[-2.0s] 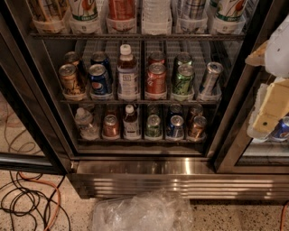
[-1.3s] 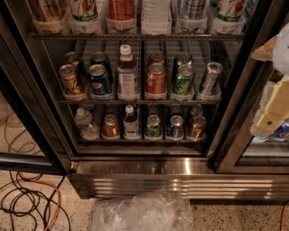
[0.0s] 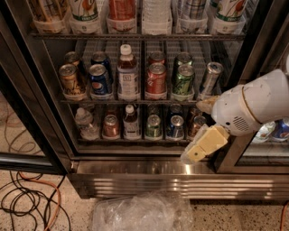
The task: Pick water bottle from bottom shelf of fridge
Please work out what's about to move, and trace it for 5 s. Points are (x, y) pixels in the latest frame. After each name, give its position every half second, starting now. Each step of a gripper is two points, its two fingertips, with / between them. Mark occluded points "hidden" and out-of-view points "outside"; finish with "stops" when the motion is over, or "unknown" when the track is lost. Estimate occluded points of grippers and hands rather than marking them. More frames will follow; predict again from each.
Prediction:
robot gripper: (197, 105)/(183, 161) (187, 117)/(169, 172) (161, 129)/(140, 181) (156, 130)/(134, 181) (140, 132)/(115, 181) (139, 134)/(112, 183) (137, 137)/(105, 187) (132, 132)/(95, 183) (131, 134)/(93, 183) (130, 130)/(91, 176) (128, 134)/(85, 178)

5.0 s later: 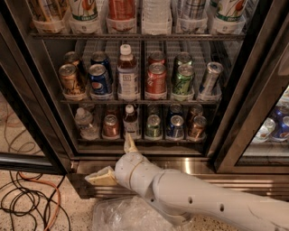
robot gripper: (128, 134)/(85, 178) (119, 141)/(74, 185) (122, 139)/(77, 181) (118, 139)/(85, 170) (114, 140)/(92, 159) (115, 136)/(97, 149) (128, 123)/(95, 144) (114, 131)/(101, 139) (109, 133)/(101, 140) (109, 133)/(96, 143) (106, 130)/(87, 146)

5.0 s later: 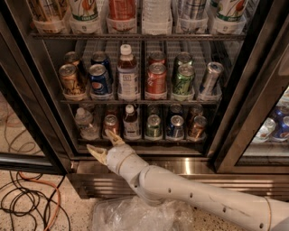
robot gripper: (106, 130)/(87, 146) (103, 133)/(91, 143) (96, 134)/(93, 137) (98, 131)/(91, 139) (102, 129)/(88, 141) (99, 125)/(86, 135) (93, 128)/(85, 134) (85, 125)/(73, 136) (83, 123)/(66, 140) (89, 126)/(70, 143) (98, 129)/(71, 148)

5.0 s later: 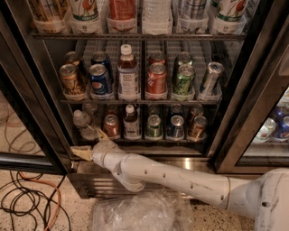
clear water bottle: (93, 112) (91, 113) (91, 113) (91, 113) (91, 113) (91, 112) (89, 111) (84, 111) (82, 111) (81, 111) (79, 112)
robot gripper: (98, 129)/(71, 148) (96, 127)/(71, 147) (94, 127)/(75, 141) (97, 126)/(72, 144) (97, 122)/(72, 141) (97, 118)/(73, 136) (97, 111)/(72, 129) (94, 113)/(75, 126) (92, 115)/(76, 125) (90, 117)/(76, 126) (88, 117)/(74, 127)

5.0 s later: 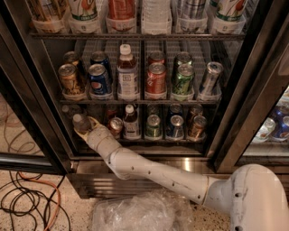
clear water bottle: (84, 125) (84, 126) (85, 126) (85, 125) (87, 121) (87, 118) (89, 115) (89, 116) (90, 115) (95, 115) (102, 114)
robot gripper: (88, 117)/(74, 127) (88, 117)/(74, 127) (89, 117)/(75, 128) (88, 115)/(74, 126) (93, 113)/(76, 123) (93, 111)/(76, 120) (94, 108)/(79, 117) (94, 108)/(78, 118) (96, 108)/(79, 119) (103, 108)/(84, 115) (111, 107)/(91, 112)

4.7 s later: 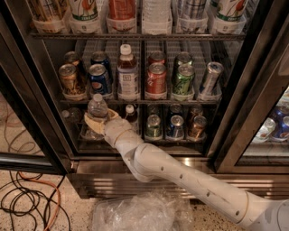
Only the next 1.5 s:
clear water bottle: (97, 115) (104, 114) (112, 112) (117, 111)
robot gripper: (105, 108)/(86, 114) (114, 106)/(94, 111) (122, 105)/(102, 108) (128, 103)/(107, 106)

